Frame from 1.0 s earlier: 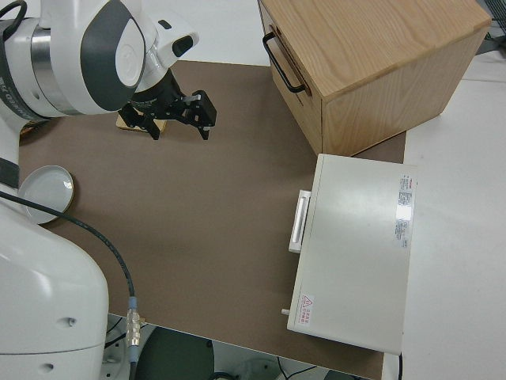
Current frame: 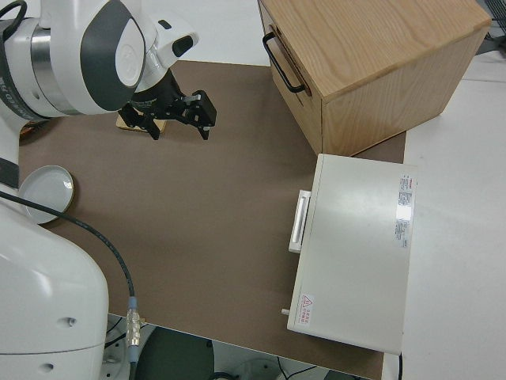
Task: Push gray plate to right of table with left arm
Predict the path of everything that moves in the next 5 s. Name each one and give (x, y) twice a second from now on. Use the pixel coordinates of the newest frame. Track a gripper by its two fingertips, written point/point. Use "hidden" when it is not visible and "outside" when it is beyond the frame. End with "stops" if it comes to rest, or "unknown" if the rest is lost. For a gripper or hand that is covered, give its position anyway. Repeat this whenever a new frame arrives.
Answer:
gray plate: (46, 195) (46, 195) (46, 195) (46, 195) (46, 195) (46, 195) (46, 195) (48, 196) (51, 197) (98, 203) (141, 206)
left gripper: outside outside outside outside outside outside (29, 196)/(27, 201) (30, 195)/(28, 200) (32, 194)/(30, 199) (77, 201)/(76, 206) (118, 207)/(117, 211)

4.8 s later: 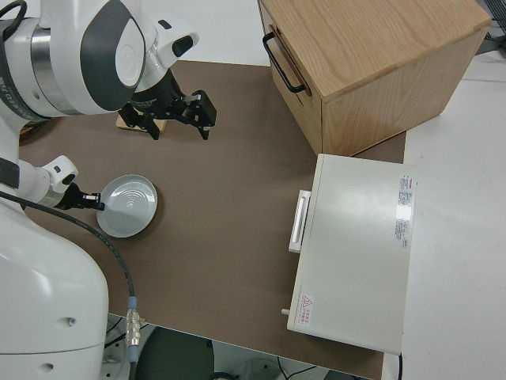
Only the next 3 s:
gray plate: (126, 206) (163, 207) (173, 210) (182, 213) (191, 216) stops
left gripper: (104, 205)/(103, 210) (139, 209)/(138, 214) (148, 208)/(137, 213) (154, 206)/(135, 213) (161, 205)/(132, 212) (97, 177)/(70, 184) (33, 150)/(8, 155)

